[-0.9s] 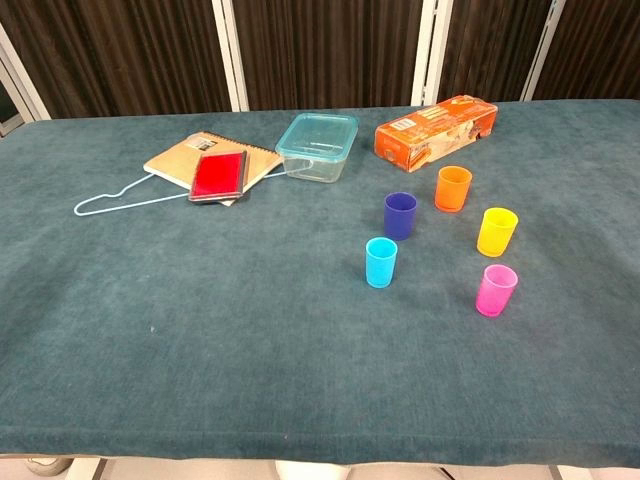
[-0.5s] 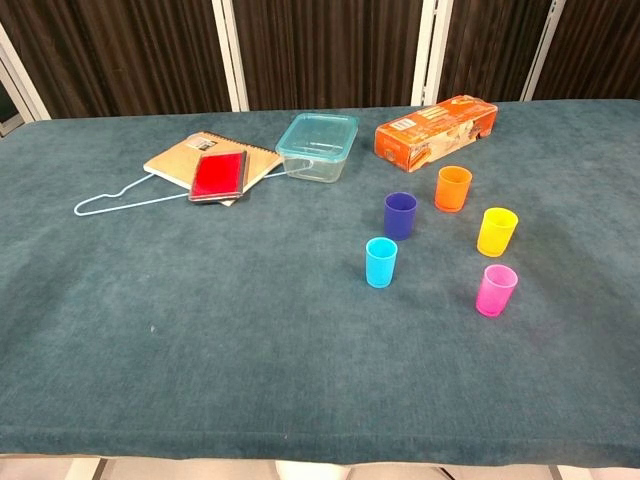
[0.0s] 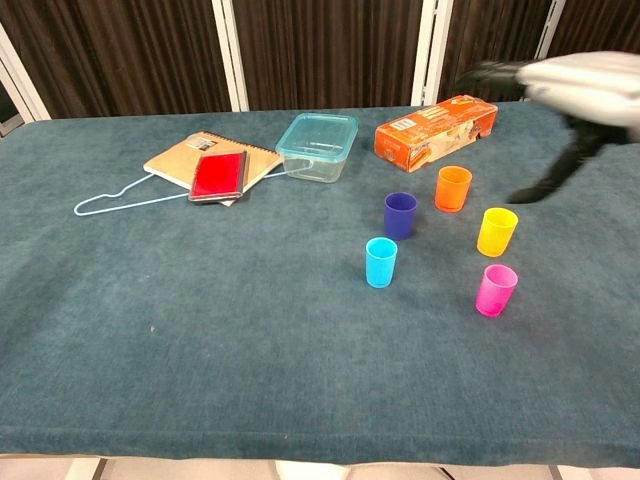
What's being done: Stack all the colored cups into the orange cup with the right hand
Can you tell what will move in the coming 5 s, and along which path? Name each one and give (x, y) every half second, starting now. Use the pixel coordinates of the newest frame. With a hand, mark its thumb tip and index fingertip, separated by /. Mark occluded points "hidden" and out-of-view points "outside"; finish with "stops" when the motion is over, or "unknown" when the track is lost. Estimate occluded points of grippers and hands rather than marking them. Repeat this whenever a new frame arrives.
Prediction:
dark blue cup: (399, 216) (399, 216) (403, 207) (436, 169) (456, 162) (454, 181) (453, 188) stops
yellow cup: (496, 232) (496, 232) (496, 232) (496, 232) (496, 232) (496, 232) (496, 232) (500, 228) (488, 184) (463, 163) (453, 186)
five-fingered robot hand: (508, 200)/(456, 84) (442, 222)/(408, 160) (414, 217)/(395, 182) (443, 176)/(431, 145) (469, 174)/(453, 139) (495, 215)/(450, 151) (515, 238)/(469, 181) (513, 238)/(489, 206) (492, 196)/(481, 169) (466, 168)/(457, 136) (453, 190)/(429, 126)

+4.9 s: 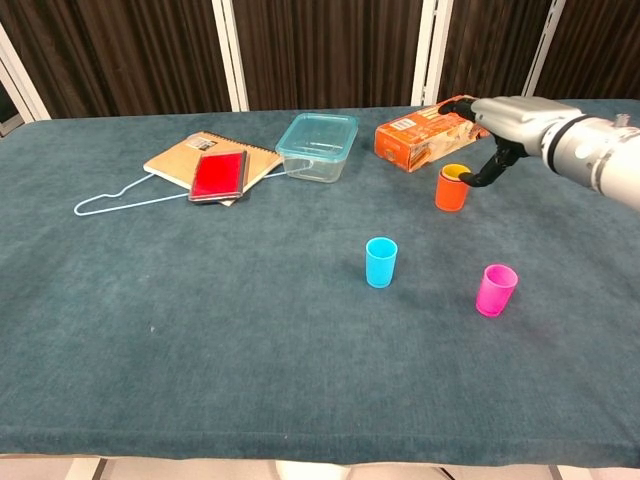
light blue cup: (380, 262) (380, 262) (380, 262) (420, 191) (450, 150) (458, 169) (454, 185) stops
pink cup: (496, 290) (496, 290) (496, 290) (496, 290) (496, 290) (496, 290) (496, 290) (496, 290) (497, 283) (475, 198) (449, 150)
five-fingered robot hand: (460, 177)/(439, 111) (423, 240)/(390, 184) (391, 276)/(366, 244) (425, 201)/(411, 173) (452, 158)/(445, 131) (459, 173)/(445, 135) (480, 233)/(440, 174) (513, 300)/(462, 254) (507, 292)/(480, 267) (480, 206)/(467, 185) (450, 156)/(443, 134)

